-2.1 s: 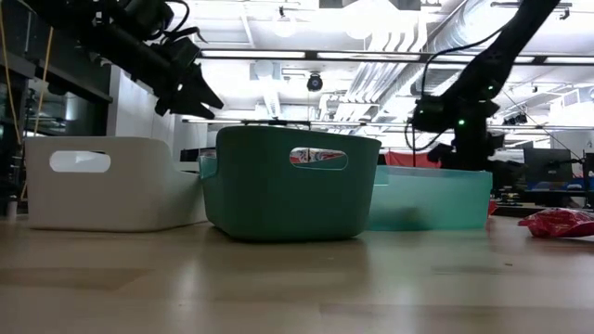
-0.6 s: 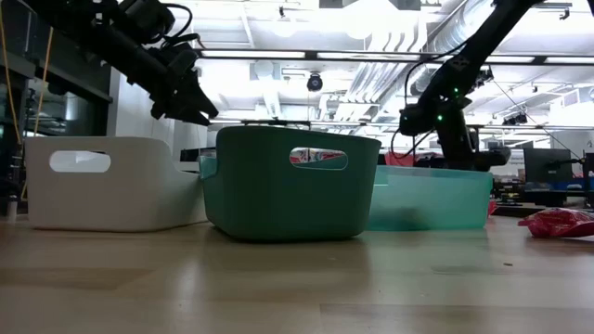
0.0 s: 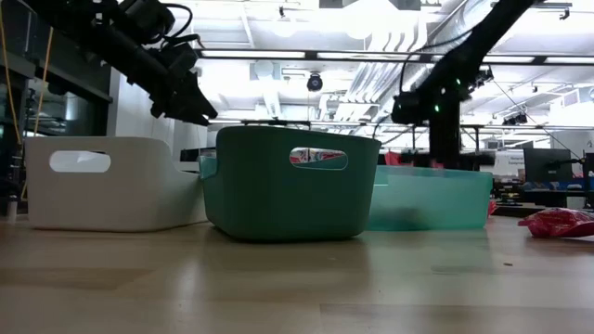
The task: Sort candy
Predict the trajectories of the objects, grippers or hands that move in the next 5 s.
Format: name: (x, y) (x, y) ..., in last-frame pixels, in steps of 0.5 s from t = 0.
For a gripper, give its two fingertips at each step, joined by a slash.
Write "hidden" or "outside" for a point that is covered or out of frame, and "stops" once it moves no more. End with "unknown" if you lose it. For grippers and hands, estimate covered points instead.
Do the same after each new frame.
robot's left gripper: (208, 122)/(215, 115) (207, 123)/(215, 116) (207, 124)/(215, 117) (208, 144)/(216, 138) (210, 144)/(218, 135) (211, 143)/(218, 134) (222, 129)/(231, 117) (241, 98)/(248, 78) (243, 56)/(245, 31) (243, 45)/(241, 18) (241, 34)/(234, 4)
robot's right gripper: (434, 194)/(454, 196) (448, 197)/(466, 200) (477, 200)/(496, 201) (474, 208)/(492, 210) (447, 216)/(468, 216) (418, 207)/(440, 208) (404, 200)/(422, 203) (413, 210)/(418, 210) (373, 138)/(373, 138) (390, 120)/(391, 120) (391, 120)/(399, 130)

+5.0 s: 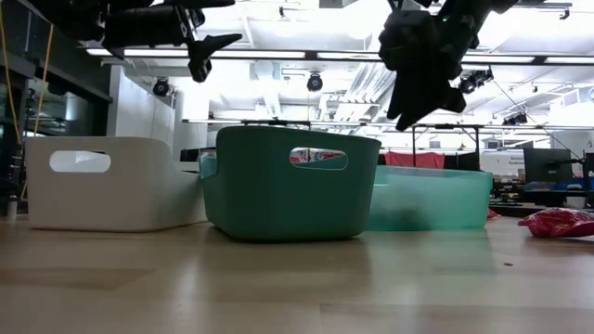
yellow candy packet: hidden hidden hidden hidden hidden hidden hidden hidden hidden (376, 104) (405, 186)
robot's left gripper: (241, 34)/(234, 4) outside outside outside outside outside outside outside (281, 20)/(281, 20) (378, 65)/(378, 65) (369, 92)/(377, 80)
robot's right gripper: (391, 120)/(399, 130) (383, 80)/(389, 101) (381, 86)/(387, 99) (381, 86)/(387, 99) (381, 86)/(387, 99) (381, 87)/(387, 100) (381, 88)/(387, 100) (353, 29)/(356, 55) outside outside outside

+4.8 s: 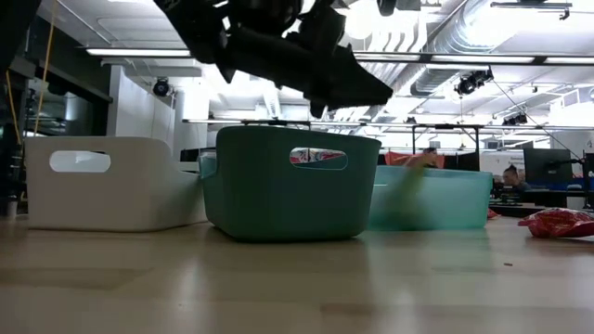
yellow candy packet: hidden hidden hidden hidden hidden hidden (72, 51) (318, 68) (363, 93) (381, 115) (371, 159)
robot's left gripper: (384, 100)/(388, 93) (309, 45)/(310, 23) (77, 60)/(52, 17) outside outside outside (141, 56)/(141, 56) (322, 68)/(322, 68) (375, 87)/(376, 85) (376, 95)/(388, 82) (364, 109)/(376, 92)
robot's right gripper: outside outside outside outside/(340, 0) outside/(343, 14) outside/(343, 16) outside/(342, 8) outside outside outside outside

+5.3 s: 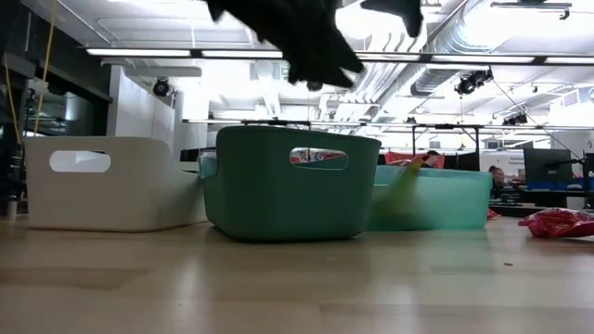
red candy packet: (559, 223) (559, 223) (562, 224) (565, 226) (504, 153) (360, 22) (291, 93) hidden hidden hidden hidden
robot's left gripper: (348, 85)/(356, 72) (248, 9)/outside (214, 26)/(217, 2) (214, 26)/(217, 2) (214, 27)/(217, 4) (213, 29)/(218, 7) (213, 29)/(218, 7) (213, 29)/(218, 7) (214, 39)/(221, 20) (180, 116)/(194, 119) (146, 183)/(163, 187)
robot's right gripper: outside/(362, 4) (414, 0)/(414, 33) (589, 125)/outside (561, 222)/(570, 223) (536, 165)/(537, 167) (352, 10)/(352, 11) (284, 96)/(287, 105) (306, 62)/(309, 76) (376, 73)/(383, 84) (382, 56)/(387, 69) (383, 55)/(386, 69)

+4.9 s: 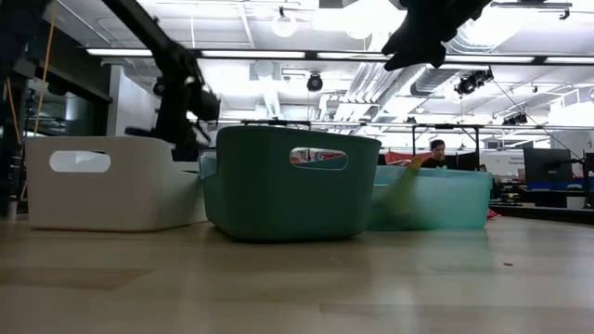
red candy packet: hidden hidden hidden (220, 103) (262, 55) (273, 61) hidden hidden hidden hidden hidden
robot's left gripper: (149, 173)/(166, 178) (140, 197)/(155, 202) (159, 188)/(159, 189) (216, 93)/(216, 93) (271, 33)/(271, 33) (267, 96)/(266, 89) (283, 45)/(285, 12) outside outside outside outside
robot's right gripper: (383, 55)/(386, 69) (382, 60)/(387, 72) (381, 60)/(387, 72) (377, 63)/(383, 73) (376, 38)/(378, 58) outside/(377, 22) (373, 18)/(379, 42) (380, 162)/(395, 167) (369, 202)/(384, 204) (372, 194)/(374, 194) (329, 44)/(329, 45)

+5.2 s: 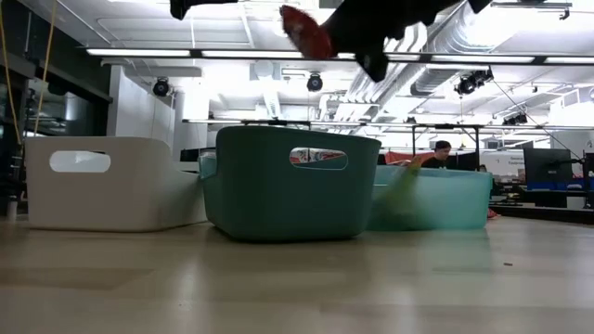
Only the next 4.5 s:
red candy packet: hidden hidden hidden hidden hidden (58, 30) (182, 51) hidden hidden hidden
robot's left gripper: outside (228, 1)/outside (158, 40)/(158, 6) outside outside outside (233, 40)/(233, 40) (274, 106)/(276, 95) (273, 68)/(274, 31) outside
robot's right gripper: (308, 47)/(308, 49) (283, 85)/(287, 101) (375, 68)/(371, 81) (412, 73)/(415, 84) (411, 71)/(414, 83) (411, 71)/(414, 83) (374, 35)/(379, 54) (359, 5)/(363, 31) outside/(374, 4) (521, 29)/(522, 63)

